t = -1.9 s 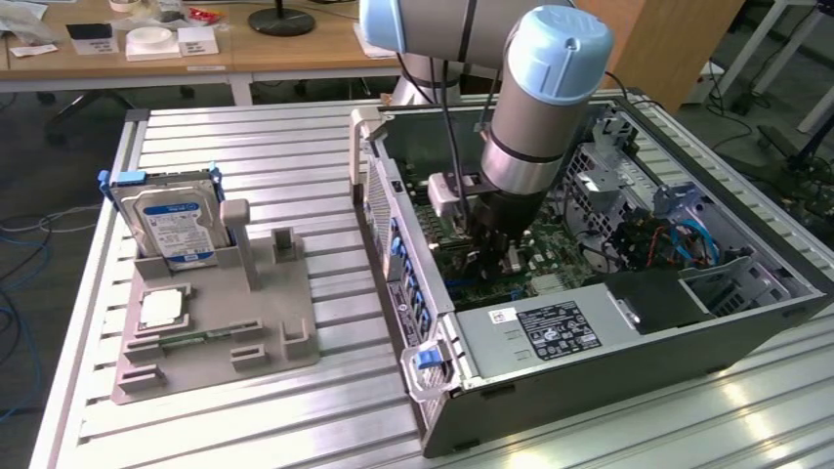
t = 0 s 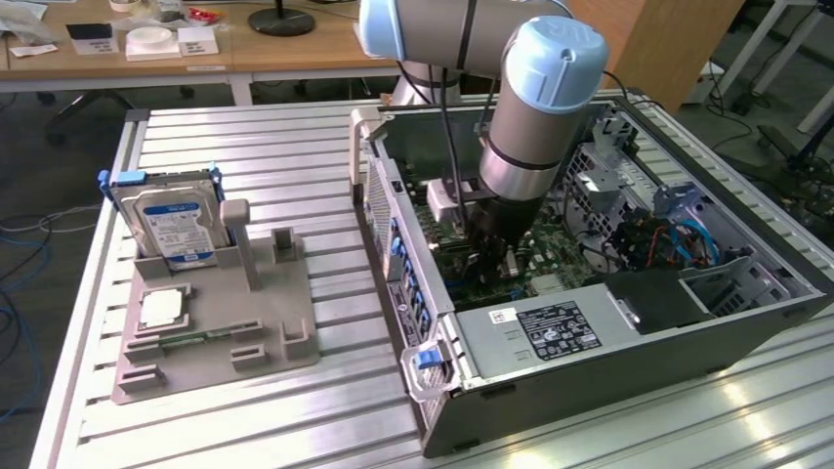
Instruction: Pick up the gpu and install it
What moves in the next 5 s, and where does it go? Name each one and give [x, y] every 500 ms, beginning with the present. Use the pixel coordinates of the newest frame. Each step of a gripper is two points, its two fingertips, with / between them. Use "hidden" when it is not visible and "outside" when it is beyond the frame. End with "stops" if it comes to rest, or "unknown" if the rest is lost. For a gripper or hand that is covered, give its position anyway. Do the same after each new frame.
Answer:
gripper: [475, 276]/[480, 287] [475, 276]/[480, 287] [475, 276]/[480, 287] [474, 270]/[482, 290] [476, 263]/[485, 283] [480, 253]/[489, 272] [484, 241]/[493, 261] [485, 236]/[495, 256] [488, 242]/[492, 251] stops

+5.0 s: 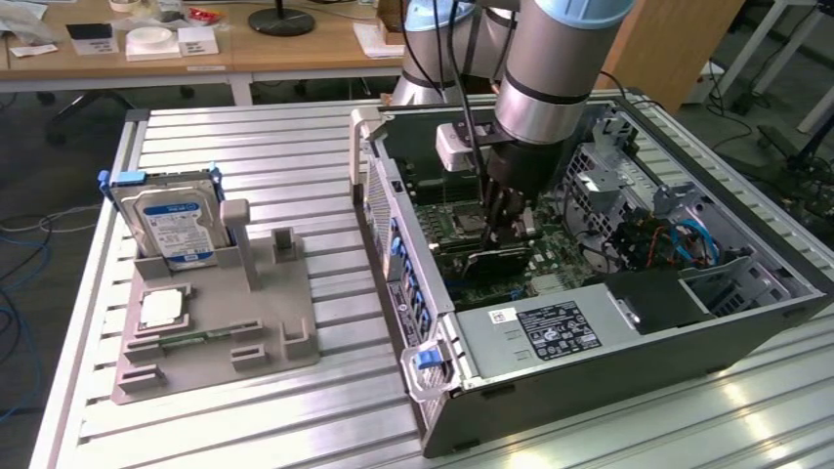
gripper: [490, 246]/[490, 246] [487, 246]/[487, 247] [477, 248]/[477, 249] [472, 249]/[473, 250] [474, 242]/[474, 243] [474, 236]/[474, 237] [462, 238]/[462, 239] [454, 240]/[454, 240] [446, 241]/[446, 241] stops

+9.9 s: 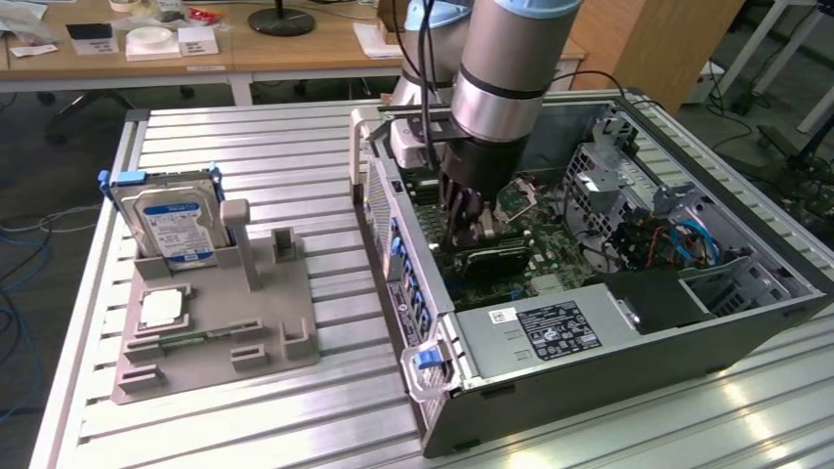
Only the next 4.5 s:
gripper: [452, 251]/[452, 251] [450, 252]/[450, 253] [448, 254]/[448, 255] [447, 254]/[447, 255] [447, 247]/[447, 248] [453, 246]/[454, 247] [464, 245]/[464, 245] [471, 243]/[471, 243] [479, 242]/[479, 242] [480, 242]/[480, 242]

